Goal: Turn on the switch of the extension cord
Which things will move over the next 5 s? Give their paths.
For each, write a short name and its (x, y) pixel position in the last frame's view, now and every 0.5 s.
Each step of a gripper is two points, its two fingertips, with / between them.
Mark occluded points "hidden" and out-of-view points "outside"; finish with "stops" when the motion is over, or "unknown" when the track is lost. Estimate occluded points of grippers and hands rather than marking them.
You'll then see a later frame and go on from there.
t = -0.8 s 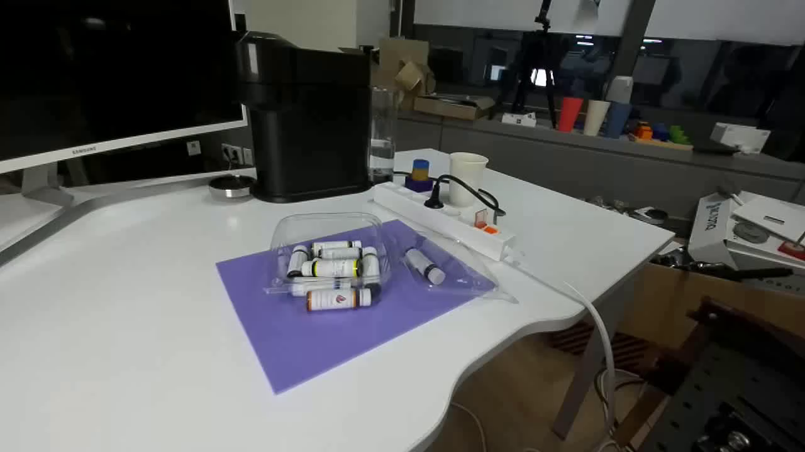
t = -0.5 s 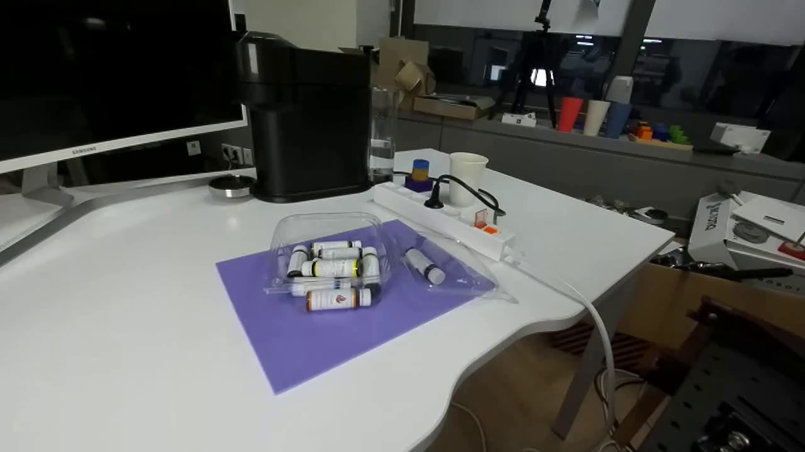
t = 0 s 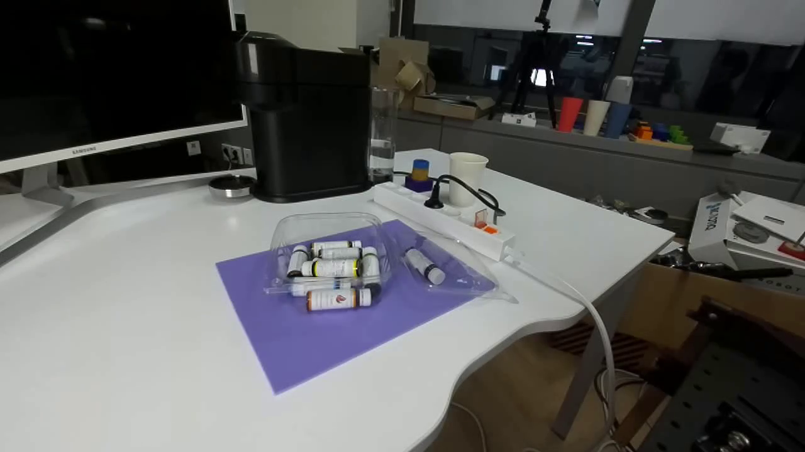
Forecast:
gripper: outside outside (530, 28)/(506, 26) (540, 106)/(518, 112) (540, 116)/(517, 125) (525, 165)/(508, 175) (500, 193)/(494, 197) (491, 205)/(491, 205) (498, 216)/(498, 216) (495, 226)/(495, 227) (489, 230)/(489, 230)

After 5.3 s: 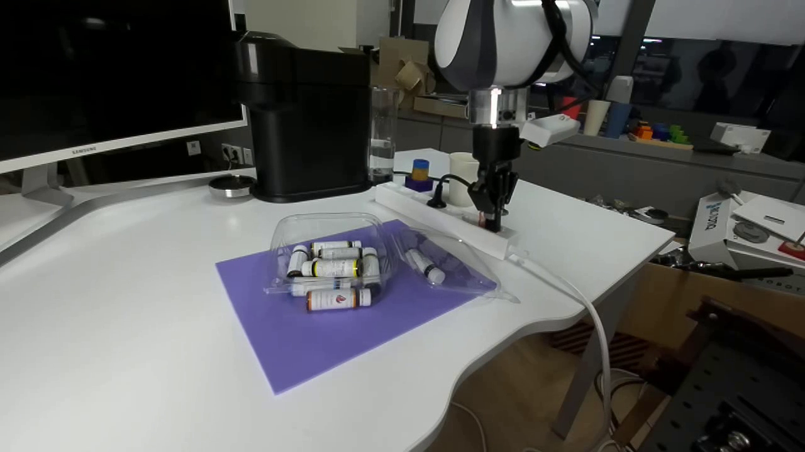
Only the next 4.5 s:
gripper: (493, 229)/(493, 229) (494, 228)/(494, 228) (497, 225)/(497, 225) (496, 226)/(496, 226) (497, 227)/(497, 227) (497, 227)/(497, 227) (495, 217)/(495, 217) (502, 179)/(499, 181) (520, 121)/(507, 128) (551, 86)/(528, 91)

